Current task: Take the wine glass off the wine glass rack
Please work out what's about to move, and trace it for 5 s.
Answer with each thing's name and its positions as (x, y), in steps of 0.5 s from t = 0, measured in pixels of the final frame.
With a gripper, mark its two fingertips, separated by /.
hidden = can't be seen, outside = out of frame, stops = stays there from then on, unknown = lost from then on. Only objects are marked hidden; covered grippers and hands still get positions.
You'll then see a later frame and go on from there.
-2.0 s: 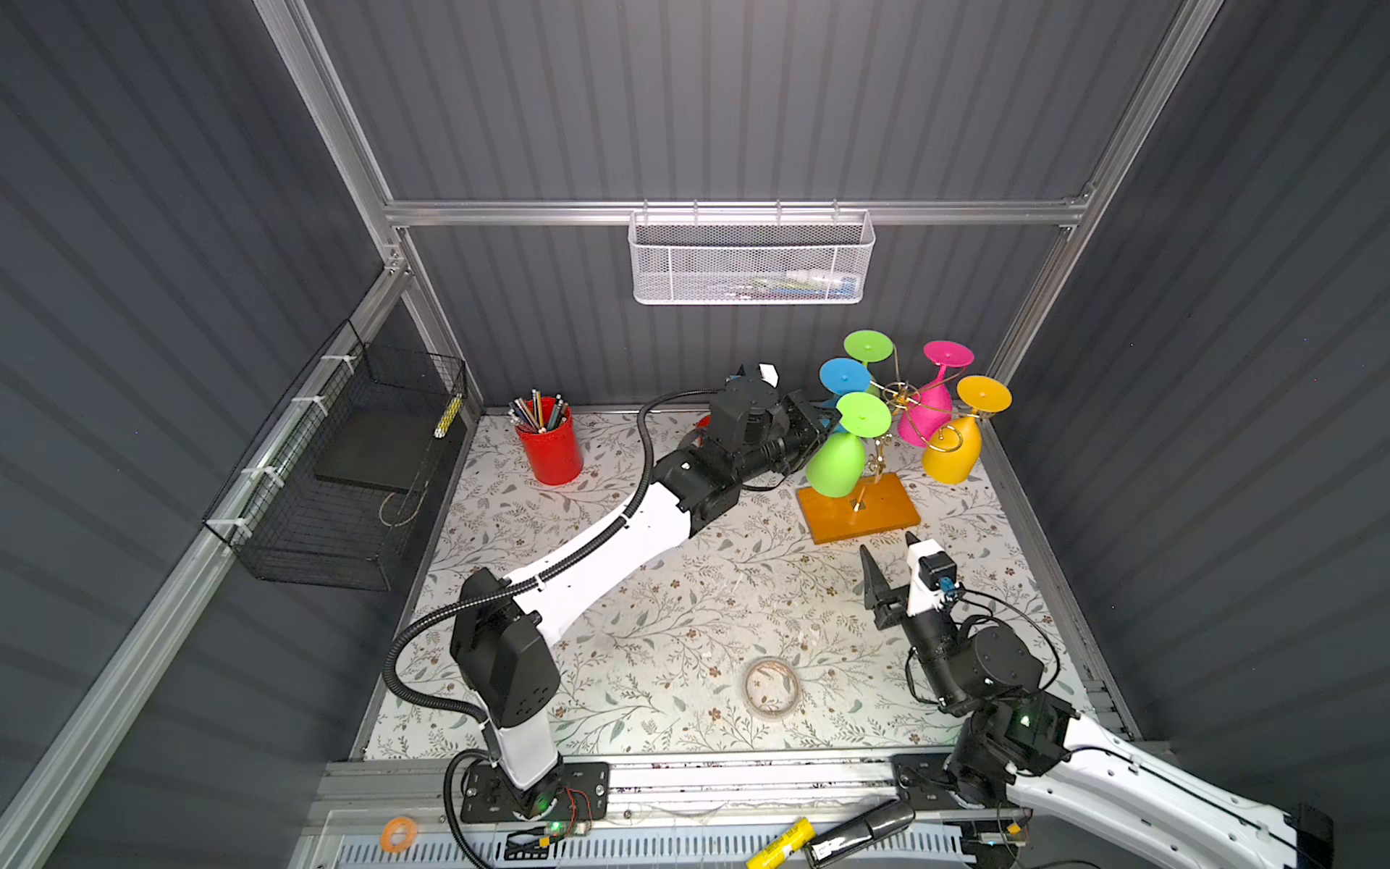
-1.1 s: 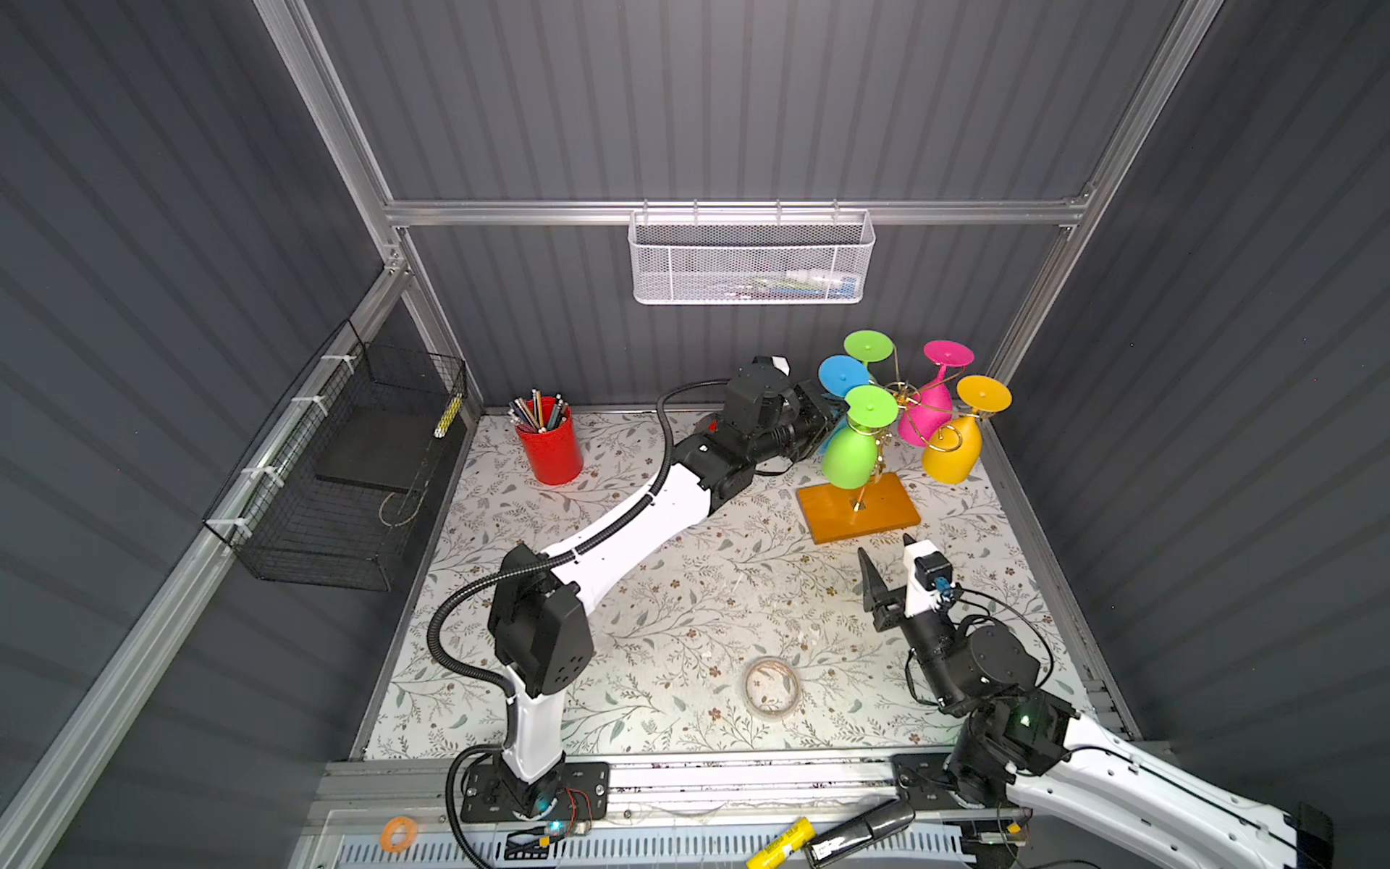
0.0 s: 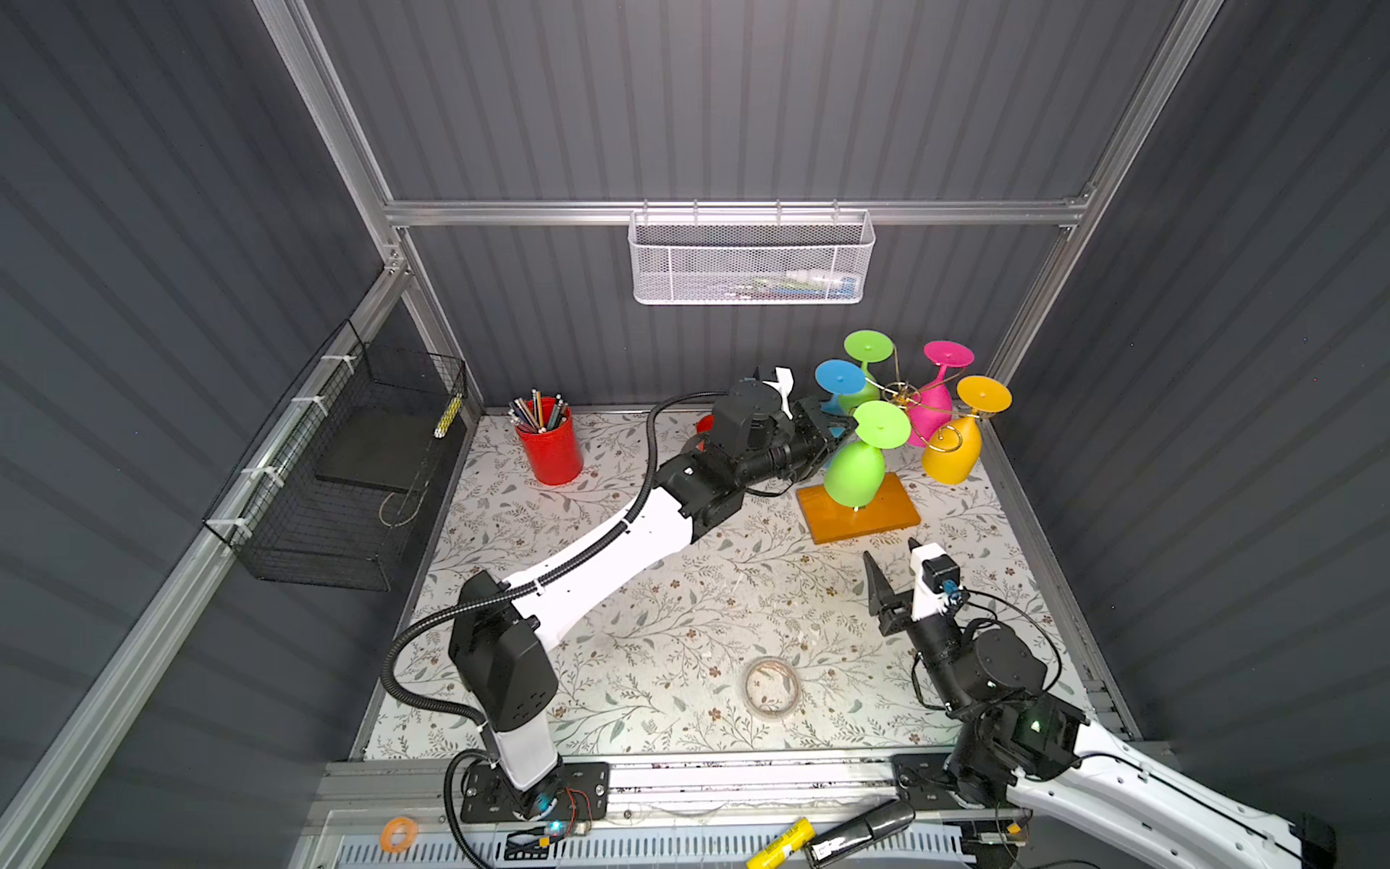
green plastic wine glass: (862, 458) (843, 471) (784, 474) (745, 463) (715, 454) (717, 452) (710, 448) (710, 446) (719, 443) (734, 448) (736, 448)
robot's left gripper: (853, 421)/(854, 420) (833, 439)/(834, 438) (775, 446)/(775, 446) (728, 447)/(729, 447) (722, 457)/(723, 457) (731, 476)/(732, 477) (736, 492)/(738, 493) (747, 506)/(749, 508) (756, 507)/(757, 509) (769, 515)/(770, 516) (771, 517)/(772, 518)
robot's right gripper: (865, 552)/(907, 539) (864, 555)/(906, 541) (857, 558)/(898, 543) (829, 551)/(870, 537) (802, 527)/(842, 523) (815, 504)/(847, 514) (811, 488)/(834, 509) (793, 483)/(811, 510) (789, 481)/(802, 509) (779, 483)/(790, 510) (778, 485)/(785, 505)

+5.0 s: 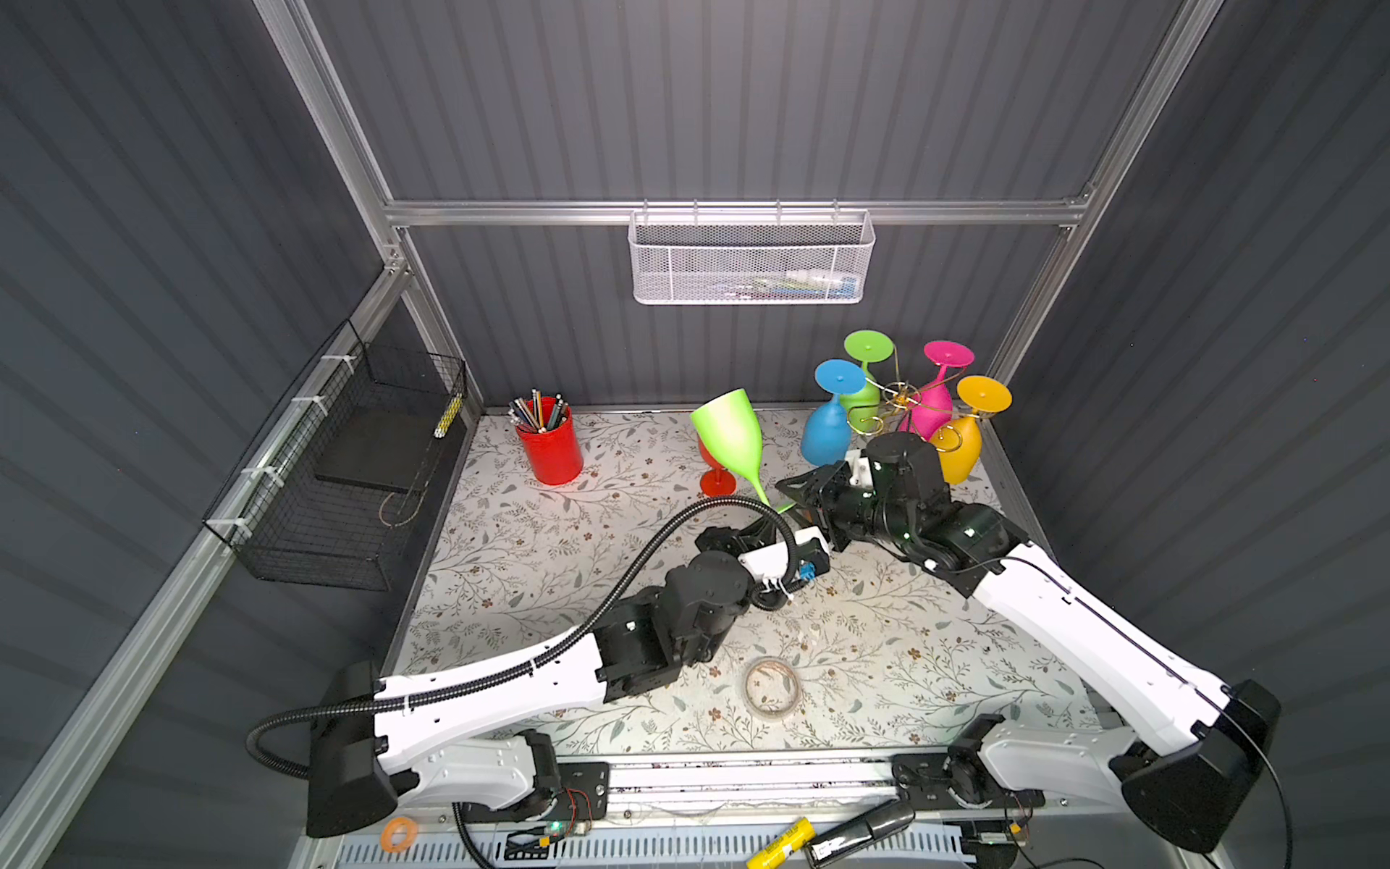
green plastic wine glass: (736, 448) (737, 446) (738, 452) (738, 465) (747, 478) (758, 491) (767, 495) (769, 498) (773, 498) (771, 498) (736, 480)
robot's left gripper: (771, 517)/(772, 518) (775, 519)/(775, 521) (775, 521)/(777, 526) (747, 496)/(773, 535) (720, 478)/(762, 522) (705, 459)/(756, 498) (737, 466)/(780, 492) (747, 470)/(778, 484) (749, 481)/(772, 490) (765, 483)/(769, 484) (749, 481)/(752, 482)
robot's right gripper: (778, 485)/(785, 505) (778, 492)/(781, 500) (780, 492)/(780, 494) (785, 503)/(786, 505) (802, 504)/(803, 506) (815, 507)/(816, 508) (826, 505)/(827, 506) (828, 503)/(829, 505) (828, 503)/(829, 505) (825, 504)/(826, 505) (806, 487)/(829, 499)

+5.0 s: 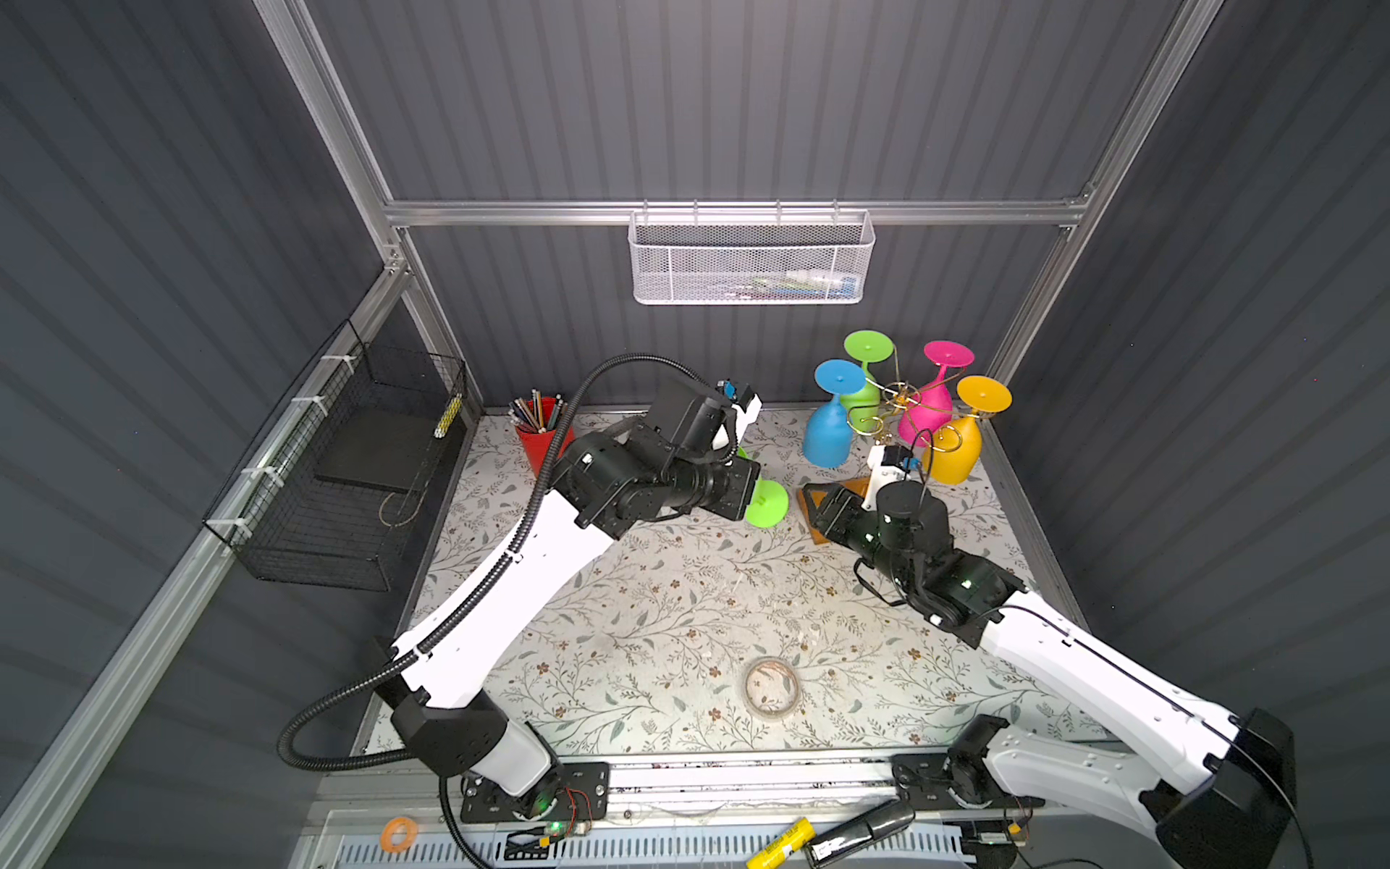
green plastic wine glass: (736, 480) (641, 465) (624, 469) (625, 442) (615, 432) stops
robot's left gripper: (749, 481)/(752, 482) (657, 463)/(659, 464) (645, 460)/(647, 460) (638, 442)/(640, 443) (628, 427)/(630, 427) (621, 423)/(635, 423) (611, 412)/(643, 414) (600, 386)/(643, 387) (596, 377)/(649, 372) (723, 399)/(756, 382) (762, 387)/(782, 363)
robot's right gripper: (806, 487)/(829, 499) (806, 485)/(843, 489) (770, 521)/(811, 502) (734, 564)/(771, 525) (713, 596)/(744, 551) (711, 597)/(742, 551) (711, 598)/(742, 552) (712, 597)/(745, 551) (713, 591)/(748, 548) (714, 601)/(747, 557) (759, 547)/(805, 519)

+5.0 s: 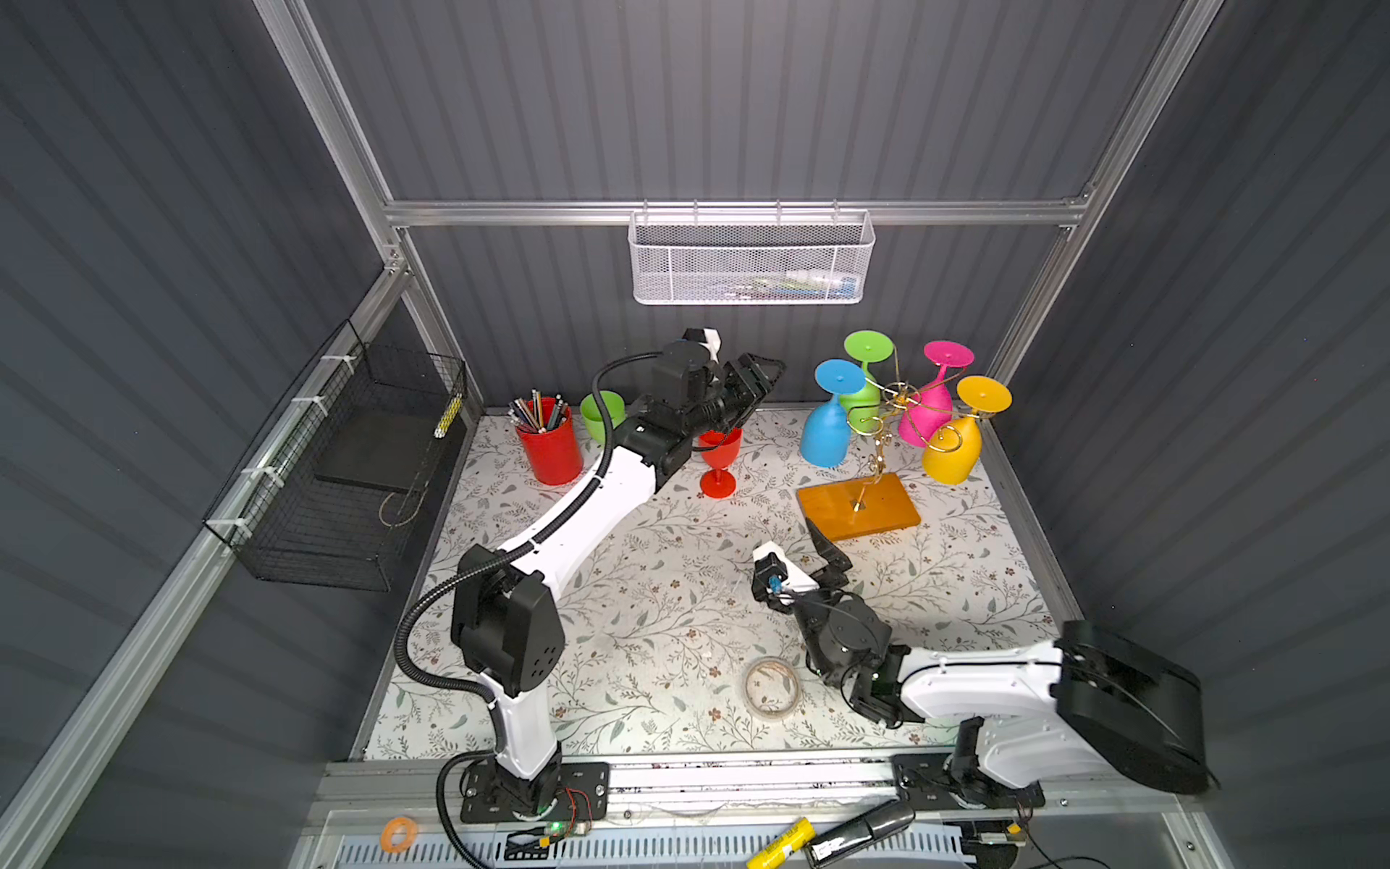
blue plastic wine glass: (830, 417) (830, 417) (830, 417) (830, 416) (830, 409) (829, 404) (824, 403) (820, 394) (827, 386) (832, 395) (832, 405)
robot's left gripper: (762, 387)/(782, 363) (796, 389)/(809, 370) (813, 381)/(821, 368) (820, 379)/(823, 374) (824, 373)/(825, 372) (824, 368)/(824, 367) (820, 367)/(821, 366) (807, 360)/(808, 359) (818, 351)/(819, 350) (832, 359)/(833, 358) (829, 372)/(830, 371)
robot's right gripper: (759, 547)/(805, 519) (781, 526)/(828, 507) stops

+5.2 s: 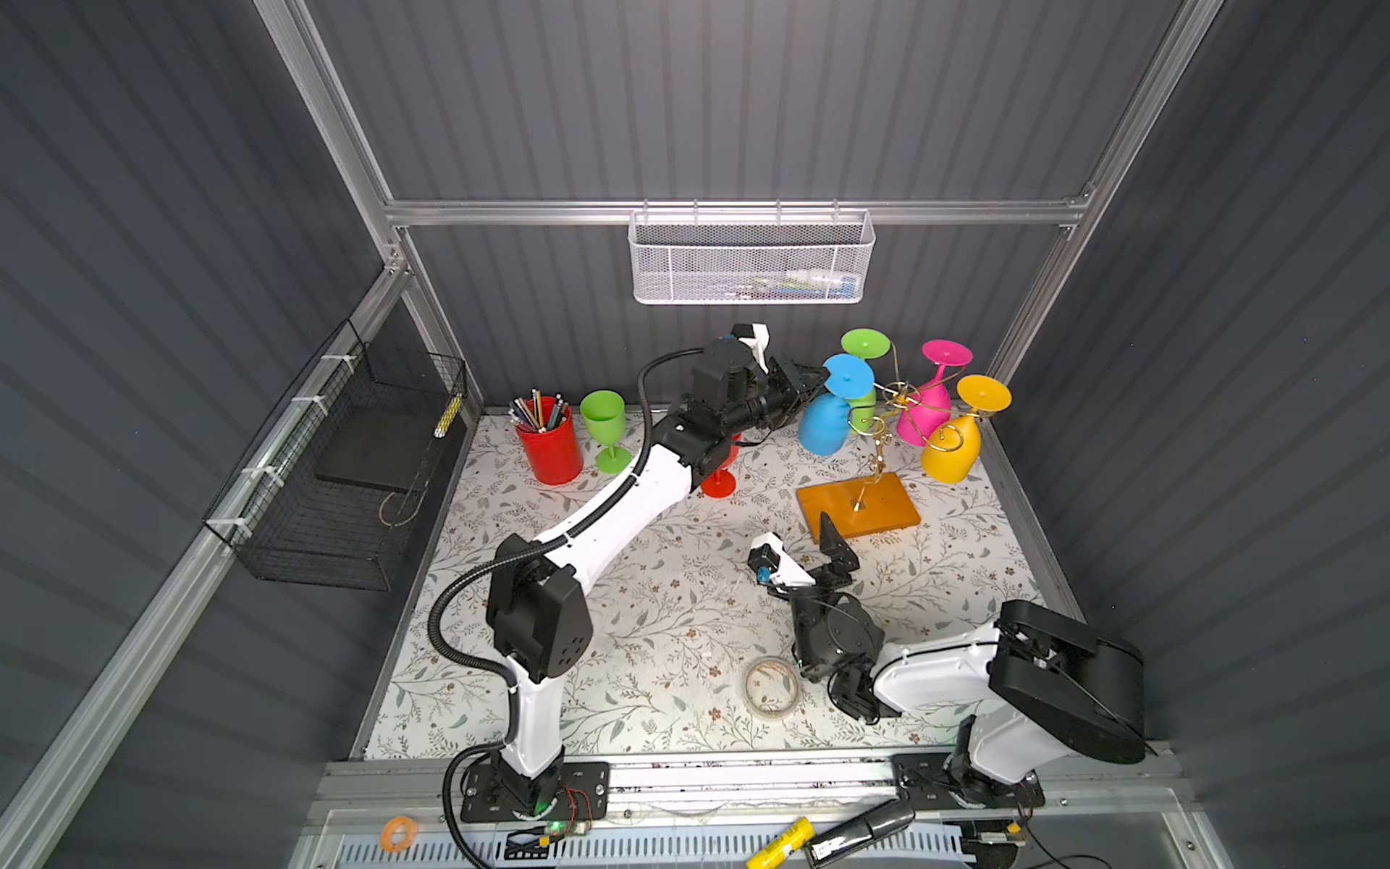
blue plastic wine glass: (832, 408) (783, 407) (735, 414) (704, 425) (711, 443) (726, 467) (740, 474) (756, 479) (769, 487) (768, 497) (769, 504)
robot's left gripper: (825, 371)/(826, 371) (792, 381)/(792, 380) (712, 369)/(713, 368) (685, 395)/(685, 394) (689, 416)/(690, 415) (738, 518)/(739, 519) (773, 546)/(774, 548) (793, 552)/(794, 553) (804, 559)/(805, 561) (767, 533)/(796, 567) (757, 511)/(790, 547)
robot's right gripper: (775, 532)/(821, 513) (773, 534)/(819, 513) (763, 537)/(814, 514) (775, 544)/(827, 519) (790, 526)/(834, 515) (823, 510)/(855, 525) (816, 515)/(837, 546) (806, 526)/(822, 556) (813, 537)/(814, 538) (819, 540)/(820, 542) (822, 531)/(823, 532)

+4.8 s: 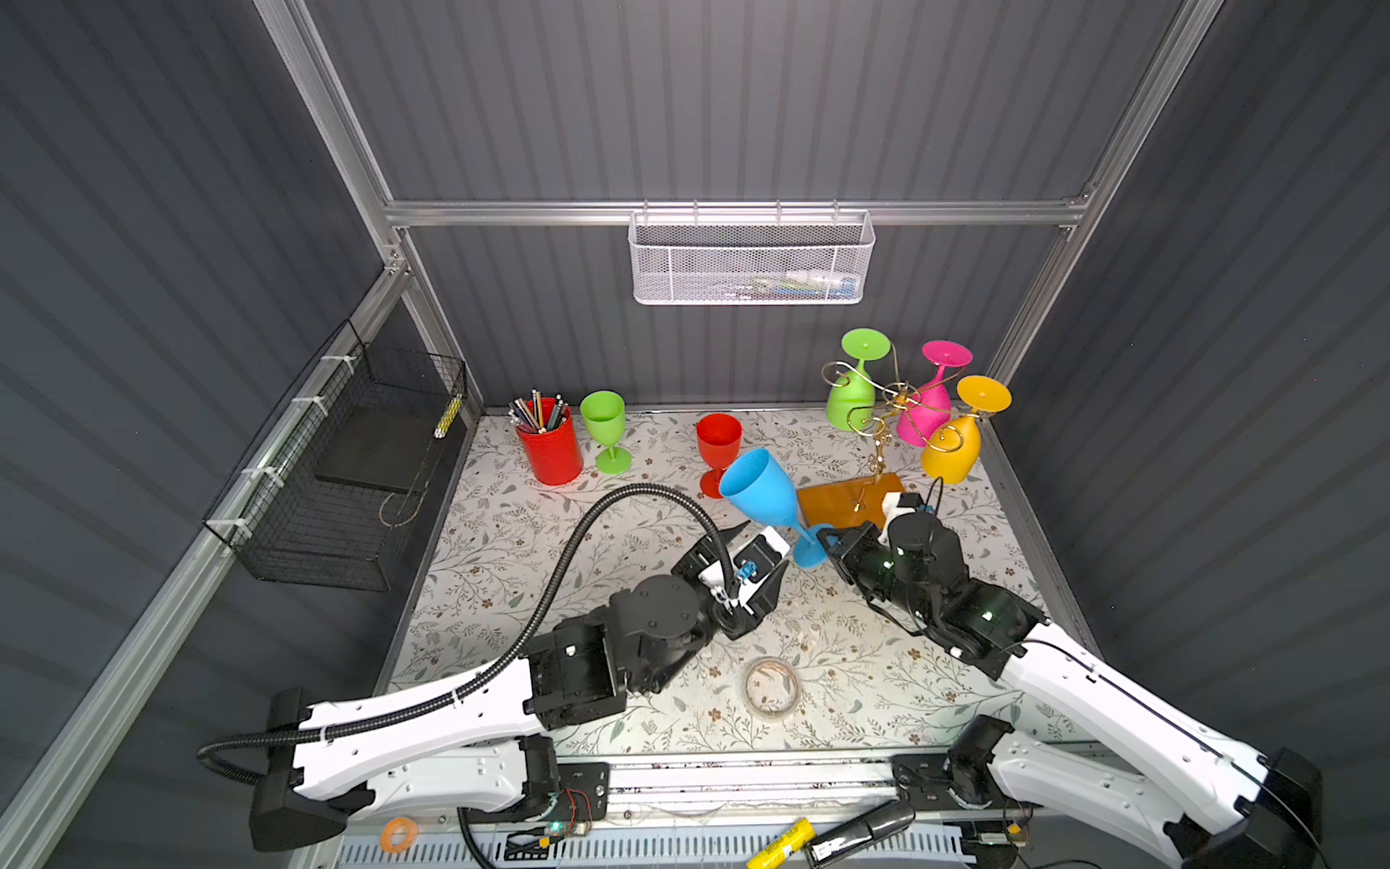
blue plastic wine glass: (767, 500) (774, 512) (778, 518) (781, 519) (784, 518) (788, 519) (760, 481) (686, 419) (647, 415) (649, 443) (665, 450)
robot's left gripper: (751, 524)/(785, 562) (748, 469)/(780, 492) (757, 473)/(780, 480) (754, 486)/(774, 490) (751, 503)/(772, 506) (779, 507)/(781, 507) (761, 475)/(763, 475) (688, 408)/(690, 408) (660, 400)/(662, 399) (662, 436)/(664, 436) (678, 446)/(679, 446)
robot's right gripper: (820, 533)/(821, 534) (829, 529)/(830, 530) (834, 524)/(835, 525) (837, 527)/(838, 527) (839, 523)/(840, 524) (838, 527)/(839, 527) (820, 520)/(850, 524) (794, 536)/(838, 522) (746, 575)/(788, 540) stops

